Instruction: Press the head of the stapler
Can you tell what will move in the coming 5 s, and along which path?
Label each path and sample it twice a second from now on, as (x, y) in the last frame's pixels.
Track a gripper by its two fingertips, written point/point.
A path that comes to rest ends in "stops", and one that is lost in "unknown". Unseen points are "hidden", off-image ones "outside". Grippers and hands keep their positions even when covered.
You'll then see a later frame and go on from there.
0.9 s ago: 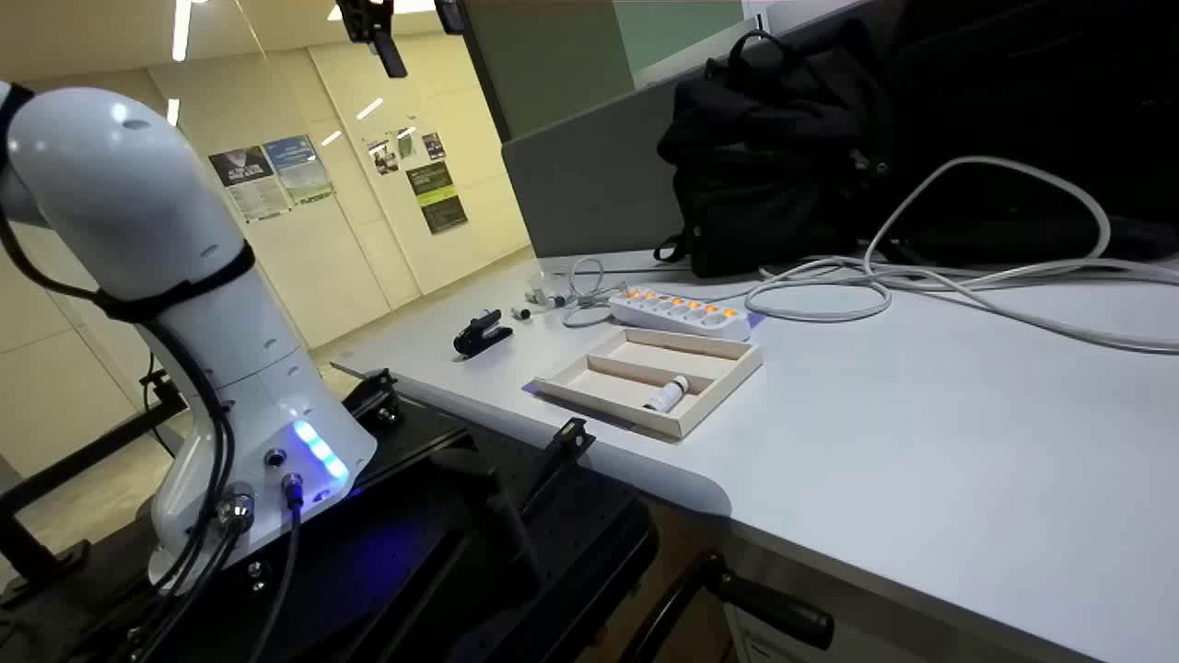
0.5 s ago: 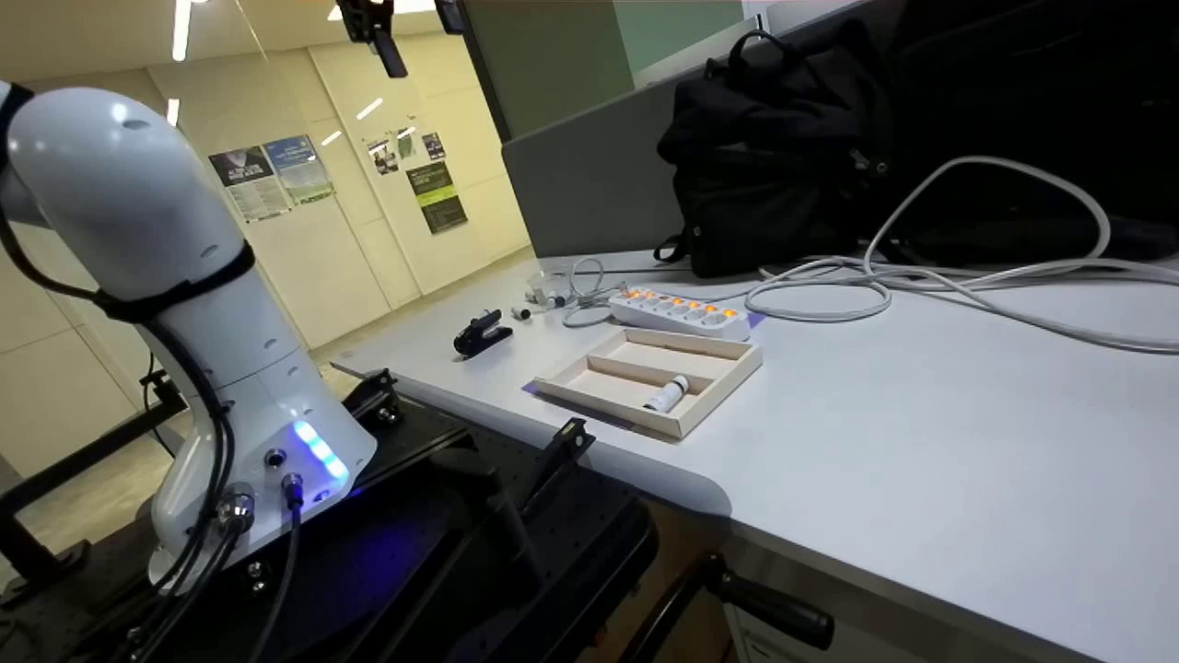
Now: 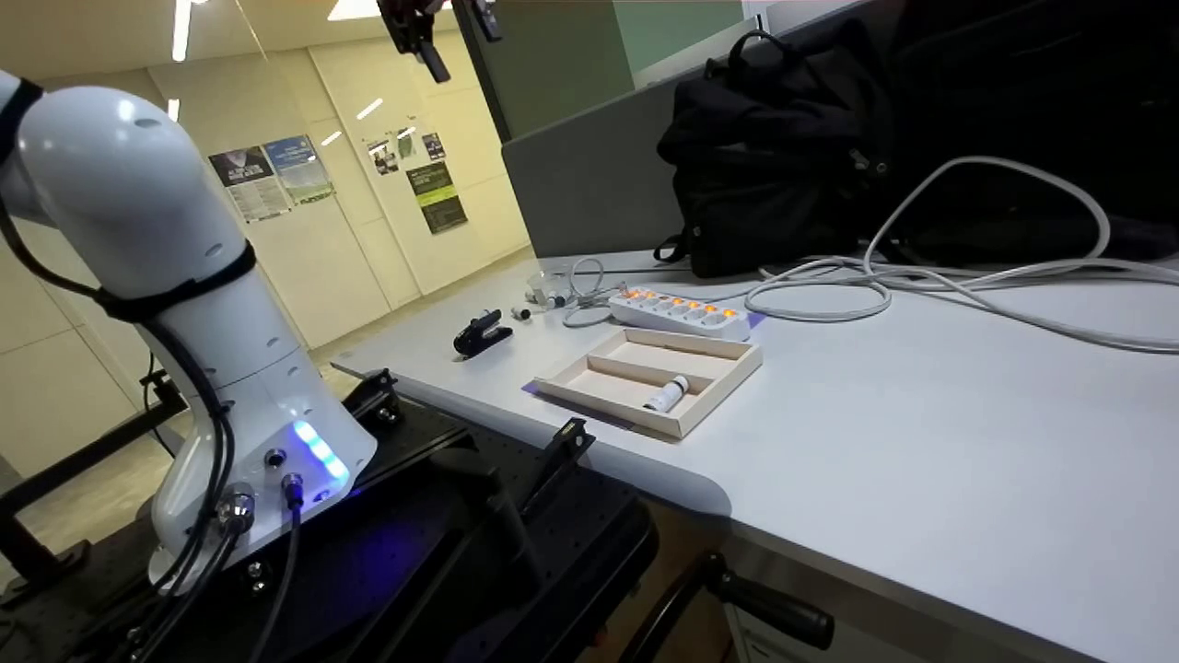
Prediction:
black robot gripper: (444, 79)/(496, 39) (451, 150)/(494, 127) (421, 193)/(463, 173) (431, 204)/(469, 187) (454, 232)/(484, 224) (465, 252)/(487, 248) (472, 270)/(485, 267) (478, 288)/(483, 286) (485, 301)/(488, 299) (491, 314)/(494, 312) (492, 321)/(496, 320)

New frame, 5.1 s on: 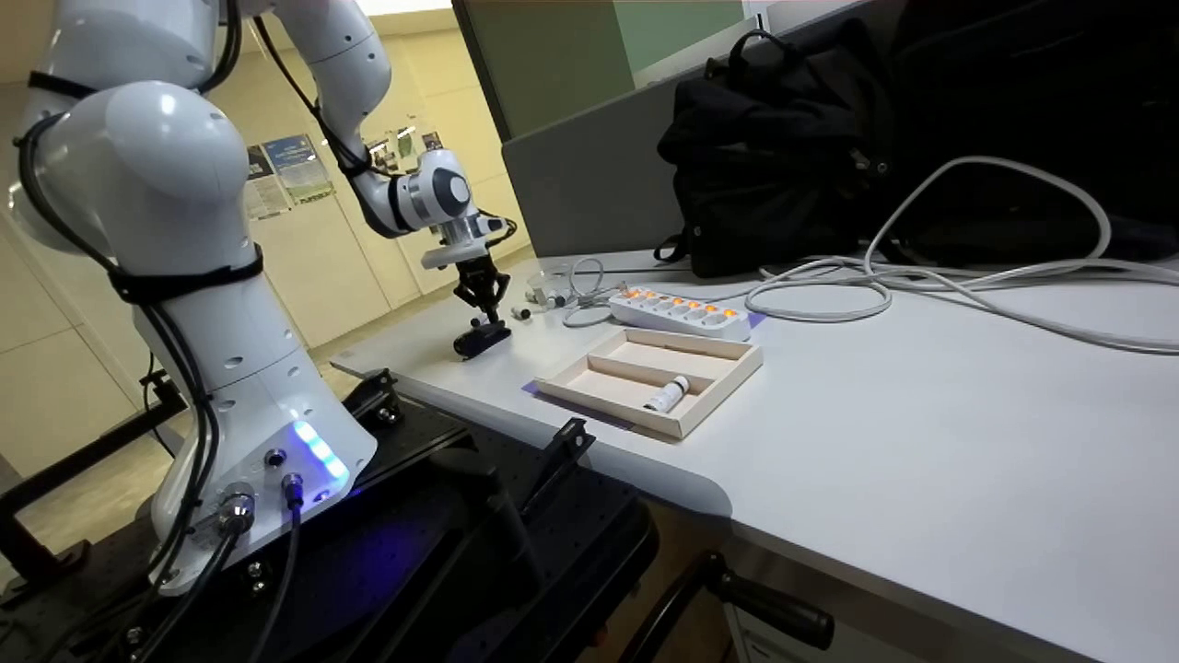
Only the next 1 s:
black robot gripper: (492, 322)/(496, 320) (492, 320)/(496, 318) (490, 285)/(496, 284)

